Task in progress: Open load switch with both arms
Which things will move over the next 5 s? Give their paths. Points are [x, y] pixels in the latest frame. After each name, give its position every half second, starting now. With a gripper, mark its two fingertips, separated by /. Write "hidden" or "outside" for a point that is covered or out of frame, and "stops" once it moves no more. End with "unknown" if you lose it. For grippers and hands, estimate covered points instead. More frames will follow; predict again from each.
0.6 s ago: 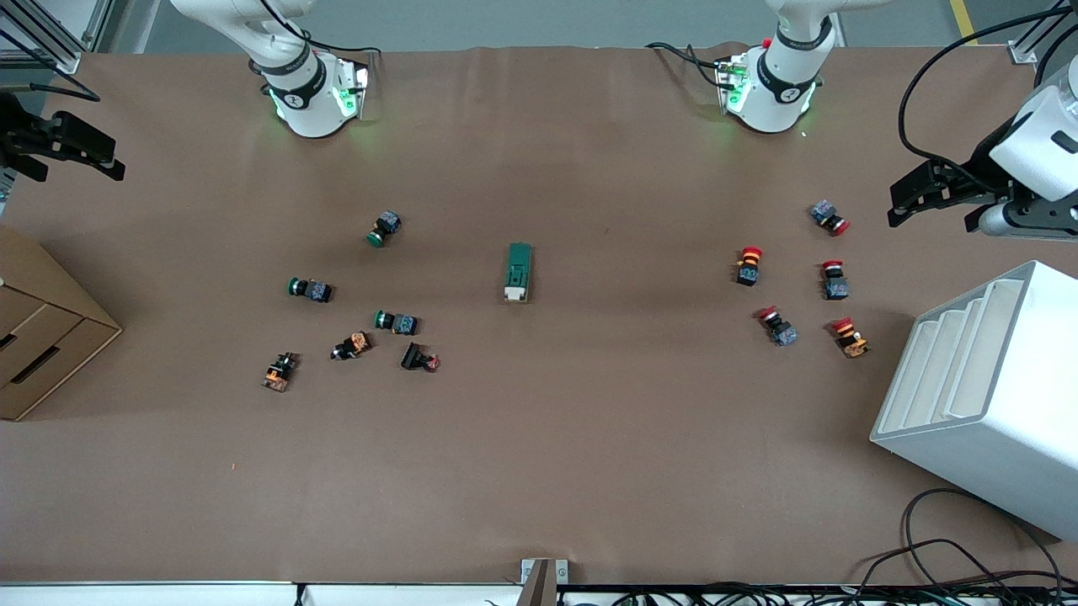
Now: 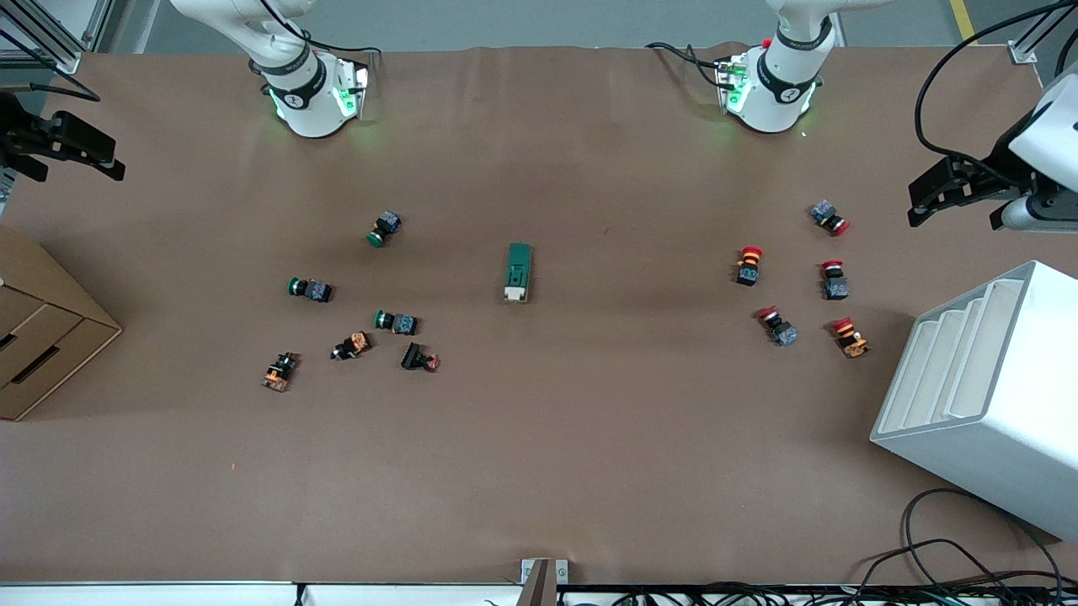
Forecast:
robot's left gripper: [915, 221]/[990, 223] [769, 256]/[837, 260] [581, 292]/[636, 291] [511, 262]/[559, 264] [497, 252]/[540, 251] stops
robot's right gripper: [50, 176]/[121, 174] [46, 177]/[119, 175] [113, 249]/[174, 249] [262, 250]/[310, 279] [350, 282]/[383, 323] [432, 298]/[446, 345] [492, 282]/[496, 326] [505, 265]/[507, 309] [508, 253]/[511, 296] [511, 241]/[515, 284] [510, 227]/[515, 269]

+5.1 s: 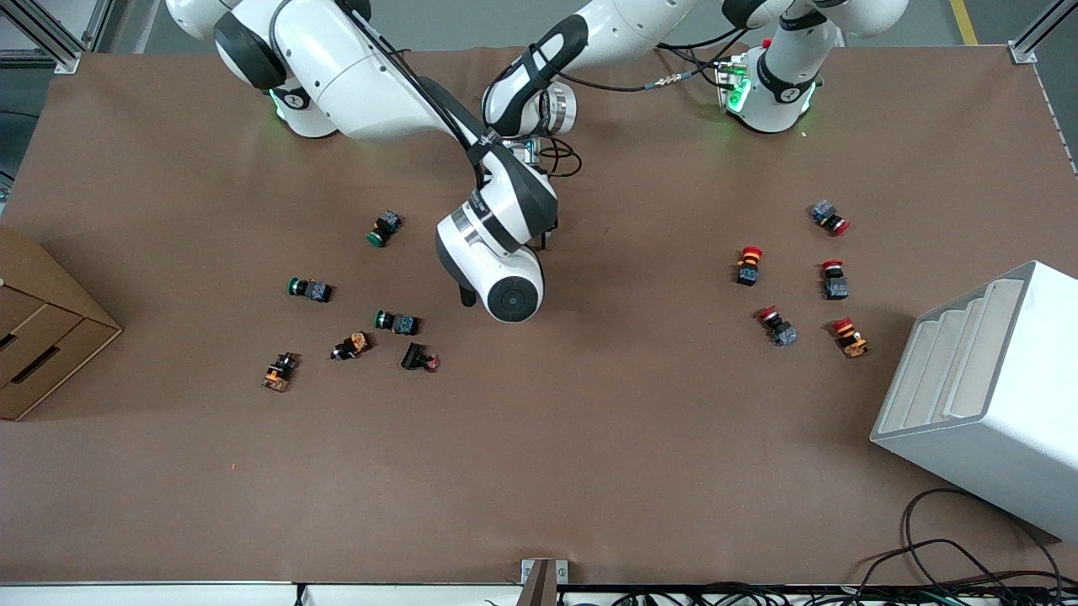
robot's left gripper: [501, 248]/[541, 249] [501, 247]/[541, 248] [501, 247]/[541, 248] [501, 247]/[541, 248] [497, 249]/[538, 250] [485, 255]/[529, 249] [530, 295]/[581, 278] [668, 328]/[728, 307] [824, 305]/[892, 288] [912, 226]/[984, 221] [902, 184]/[976, 184]
robot's right gripper: [510, 223]/[515, 266] [511, 218]/[517, 261] [511, 217]/[517, 258] [510, 219]/[517, 260] [481, 253]/[498, 296] [381, 313]/[419, 345] [257, 339]/[309, 359] [130, 318]/[191, 323] [91, 296]/[158, 301] [92, 276]/[158, 280] [77, 241]/[145, 245]

